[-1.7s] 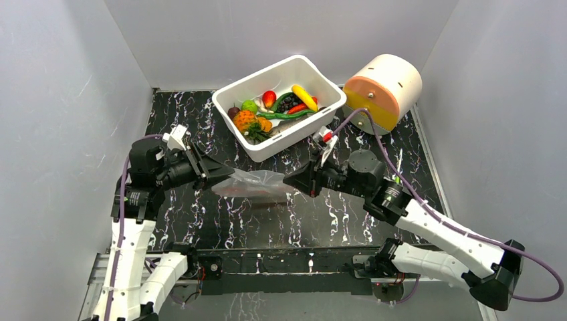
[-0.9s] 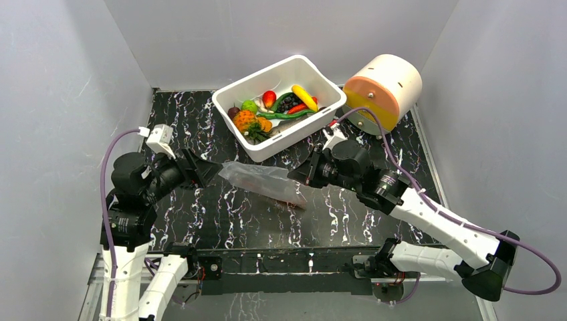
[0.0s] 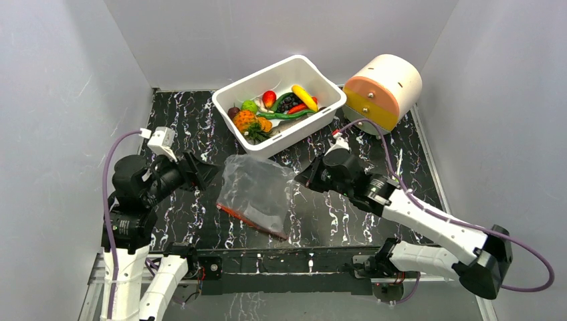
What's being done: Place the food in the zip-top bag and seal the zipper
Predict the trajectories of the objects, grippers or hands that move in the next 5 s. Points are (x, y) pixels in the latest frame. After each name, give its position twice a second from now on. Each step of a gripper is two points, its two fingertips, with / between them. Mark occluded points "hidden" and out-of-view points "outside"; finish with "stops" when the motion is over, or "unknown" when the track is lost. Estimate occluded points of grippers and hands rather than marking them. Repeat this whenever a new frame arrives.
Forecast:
clear zip-top bag with orange zipper: (255, 194) (258, 200) (261, 206) (262, 209) (262, 209) (262, 209) (263, 207) (264, 205) (265, 198) stops
robot's left gripper: (206, 165)/(220, 167) (208, 168)/(222, 169) (203, 171)/(219, 169) (195, 168)/(213, 163) (181, 158)/(200, 155) (171, 160)/(191, 156) (168, 165)/(189, 160) (175, 175)/(193, 168) (208, 199)/(217, 189) (227, 215)/(230, 205) (232, 211)/(234, 203)
robot's right gripper: (296, 179)/(296, 179) (315, 173)/(315, 173) (314, 181)/(324, 181) (293, 201)/(301, 200) (257, 234)/(265, 228) (251, 244)/(257, 236) (254, 238)/(254, 238) (250, 228)/(250, 228) (253, 215)/(253, 215) (252, 204)/(252, 204) (246, 201)/(246, 201)

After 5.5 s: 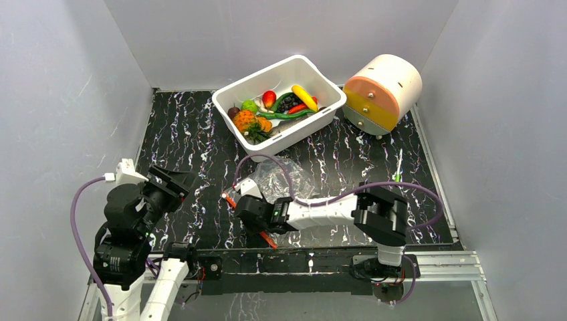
clear zip-top bag with orange zipper: (268, 199) (265, 197) (260, 194) (259, 195) (259, 198) (257, 198) (252, 195) (243, 192) (224, 190) (225, 196) (236, 203)
robot's left gripper: (187, 184)/(195, 173) (187, 189)/(195, 179) (213, 199)/(219, 189) (231, 193)/(234, 185) (232, 190)/(233, 187) (232, 189)/(232, 189) (229, 184)/(229, 184) (216, 178)/(216, 178) (189, 169)/(189, 169) (210, 178)/(220, 175) (221, 184)/(233, 178)
robot's right gripper: (250, 225)/(259, 219) (256, 222)/(256, 222) (245, 208)/(245, 208) (245, 208)/(245, 208) (243, 208)/(243, 208) (239, 207)/(243, 206) (241, 193)/(242, 193) (253, 180)/(253, 180) (242, 186)/(242, 186) (240, 196)/(240, 196) (242, 194)/(242, 194)

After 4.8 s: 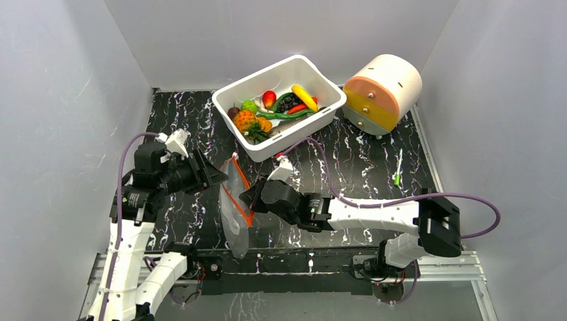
clear zip-top bag with orange zipper: (236, 204) (236, 202) (233, 196) (231, 190) (236, 192) (245, 198) (240, 195) (227, 184) (198, 162) (196, 185) (193, 174)
white plastic bin of toy food: (279, 106) (279, 106) (279, 106) (279, 106) (279, 106) (279, 106) (279, 106) (279, 106) (279, 106) (279, 108) (275, 119)
orange toy pineapple: (250, 125) (250, 125) (250, 125) (250, 125) (250, 125) (250, 125) (250, 125) (250, 125) (250, 125) (251, 128) (258, 143)
robot's left gripper: (216, 181)/(226, 177) (219, 185)/(231, 179) (214, 162)/(214, 162) (210, 160)/(210, 160) (225, 172)/(225, 172) (231, 176)/(231, 176) (224, 177)/(224, 177) (202, 151)/(202, 151) (190, 157)/(190, 157) (188, 159)/(188, 159) (184, 153)/(184, 153)
robot's right gripper: (241, 196)/(241, 196) (242, 194)/(242, 194) (246, 186)/(246, 186) (245, 190)/(247, 190) (258, 193)/(263, 193) (269, 197)/(277, 197) (266, 176)/(281, 179) (274, 136)/(288, 147) (265, 140)/(277, 148) (266, 145)/(273, 147) (295, 163)/(303, 163)

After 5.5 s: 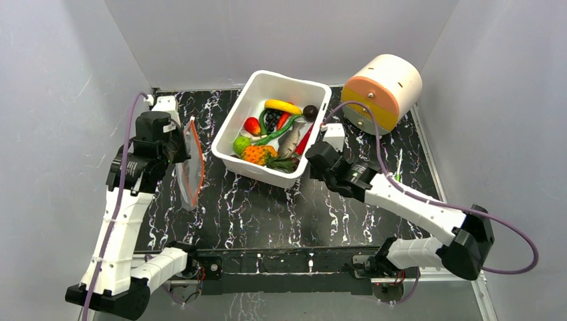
clear zip-top bag with orange zipper: (190, 165) (192, 166) (195, 167) (198, 172) (204, 177) (206, 190) (208, 198) (213, 199) stops
white plastic bin of toy food: (272, 129) (272, 129) (272, 129) (274, 129) (279, 132) (288, 136) (295, 138) (299, 139) stops
orange toy pineapple: (265, 158) (265, 158) (265, 158) (267, 158) (276, 162) (289, 166) (299, 168) (306, 168) stops
robot's left gripper: (182, 148)/(182, 148) (185, 138)/(185, 138) (211, 140)/(211, 140) (216, 149)/(216, 149) (219, 157)/(219, 157) (223, 176)/(223, 176) (235, 177)/(235, 177) (235, 183)/(235, 183) (228, 184)/(228, 184) (227, 183)/(227, 183) (223, 182)/(223, 182)
robot's right gripper: (316, 166)/(325, 166) (320, 163)/(329, 163) (299, 168)/(313, 174) (304, 166)/(317, 169) (317, 168)/(331, 170) (336, 167)/(349, 170) (351, 163)/(364, 166) (333, 147)/(349, 150) (314, 143)/(328, 145) (294, 155)/(307, 153) (309, 159)/(325, 155)

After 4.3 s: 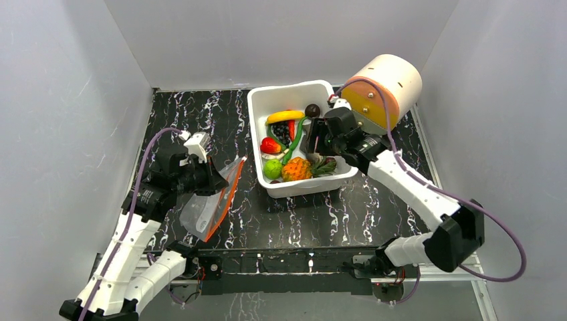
clear zip-top bag with orange zipper: (213, 201) (215, 199) (214, 199) (213, 199) (214, 198) (214, 197) (222, 182) (235, 166) (233, 158) stops
robot's left gripper: (228, 184)/(228, 184) (226, 181)/(226, 181) (223, 182)/(223, 182) (221, 182)/(221, 182) (221, 179)/(221, 179) (224, 179)/(224, 179) (231, 173)/(231, 173) (237, 161)/(237, 161) (233, 148)/(233, 148) (230, 141)/(230, 141) (230, 144)/(230, 144)
robot's right gripper: (306, 145)/(319, 146) (300, 156)/(314, 153) (309, 161)/(327, 155) (317, 162)/(319, 161) (313, 142)/(313, 142) (308, 140)/(308, 140) (298, 140)/(298, 140) (309, 155)/(309, 155) (298, 146)/(316, 146) (251, 159)/(268, 159) (230, 156)/(247, 155)

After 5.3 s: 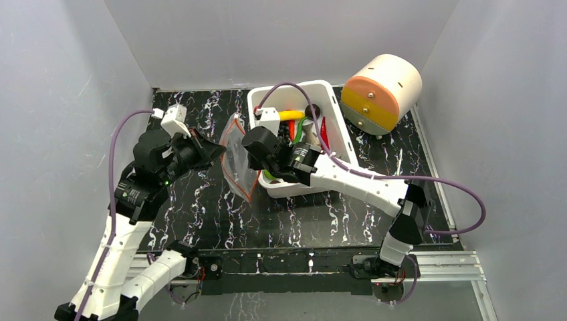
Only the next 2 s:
clear zip-top bag with orange zipper: (238, 159) (239, 154) (240, 148) (237, 145) (230, 160)
robot's left gripper: (224, 148)/(224, 148) (212, 144)/(215, 144) (225, 145)/(239, 144) (226, 152)/(233, 152) (204, 141)/(204, 141)
robot's right gripper: (250, 156)/(252, 156) (259, 152)/(259, 152) (242, 149)/(242, 149) (242, 152)/(242, 152) (263, 162)/(263, 162)

